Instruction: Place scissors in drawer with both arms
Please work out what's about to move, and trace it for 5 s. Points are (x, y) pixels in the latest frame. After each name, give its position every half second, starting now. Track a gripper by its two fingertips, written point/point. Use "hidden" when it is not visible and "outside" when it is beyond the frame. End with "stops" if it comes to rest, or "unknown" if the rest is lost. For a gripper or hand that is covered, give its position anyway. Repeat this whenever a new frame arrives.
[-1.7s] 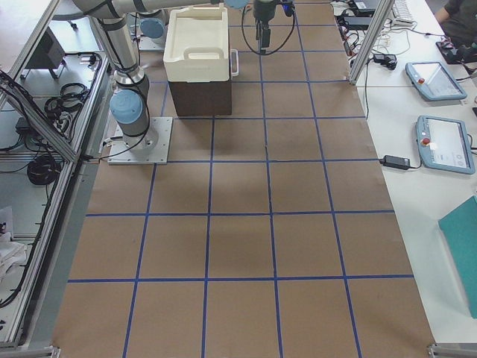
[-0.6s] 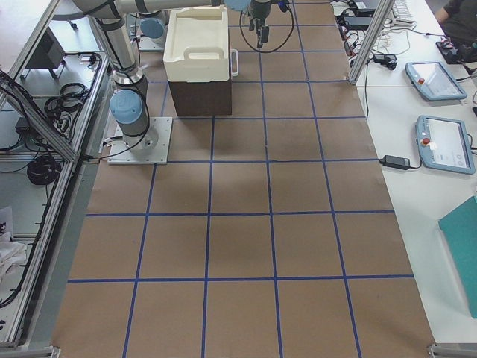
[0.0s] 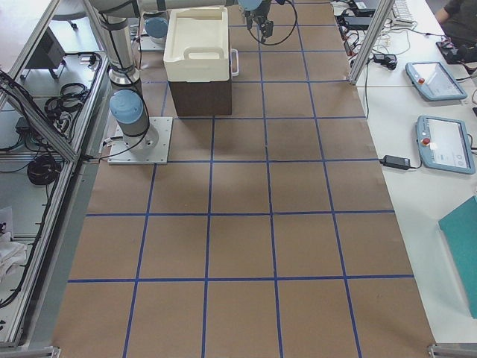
robot's left gripper: outside outside outside (256, 1)/(242, 0) (252, 10)/(239, 9) (249, 13)/(235, 12) (247, 14)/(237, 14) (248, 15)/(239, 15) (248, 14)/(242, 14) (254, 6)/(249, 7) outside
robot's right gripper: (250, 32)/(263, 44) (252, 40)/(267, 49) (247, 44)/(266, 49) (244, 55)/(264, 56) (249, 56)/(267, 55) (245, 57)/(263, 59) (243, 58)/(260, 61) (240, 59)/(257, 64) (238, 60)/(254, 66) (236, 61)/(253, 68) (234, 63)/(251, 70)

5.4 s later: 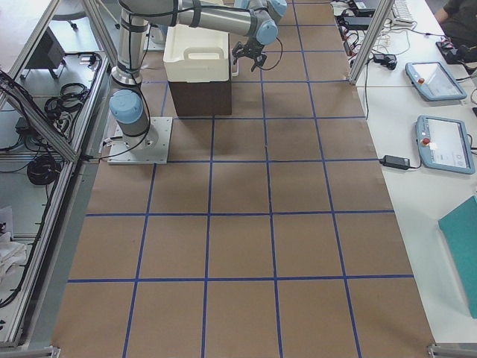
wooden drawer with white handle: (215, 66) (218, 66) (222, 66) (229, 66) (235, 66) (240, 67) (243, 67) (247, 67) stops
robot's left gripper: outside outside outside outside outside outside outside outside outside outside (257, 11)/(250, 12)
robot's right gripper: (234, 65)/(251, 71) (236, 66)/(253, 71) (242, 65)/(259, 69) (248, 65)/(266, 67) (256, 66)/(273, 68) (262, 67)/(279, 69) (266, 67)/(284, 69) (272, 65)/(289, 66) (274, 66)/(291, 67) (276, 65)/(294, 65) (285, 64)/(305, 66)

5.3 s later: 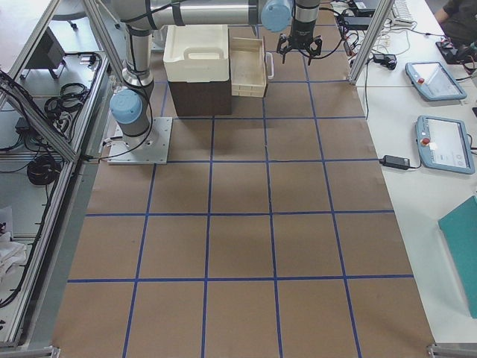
orange-handled scissors: (254, 25) (251, 40) (249, 55) (247, 64) (246, 66) stops
robot's left gripper: (255, 22)/(249, 22) (256, 41)/(250, 41) (252, 56)/(245, 55) (249, 61)/(243, 60) (249, 63)/(242, 62) (248, 64)/(239, 63) (254, 56)/(236, 55) (269, 30)/(253, 37) outside/(265, 10) outside outside
robot's right gripper: (285, 63)/(308, 65) (275, 63)/(300, 66) (269, 54)/(291, 61) (268, 51)/(289, 58) (268, 51)/(289, 59) (268, 51)/(289, 59) (268, 51)/(289, 59) (268, 51)/(289, 59) (268, 46)/(285, 56) (268, 39)/(278, 52) (271, 42)/(278, 55)

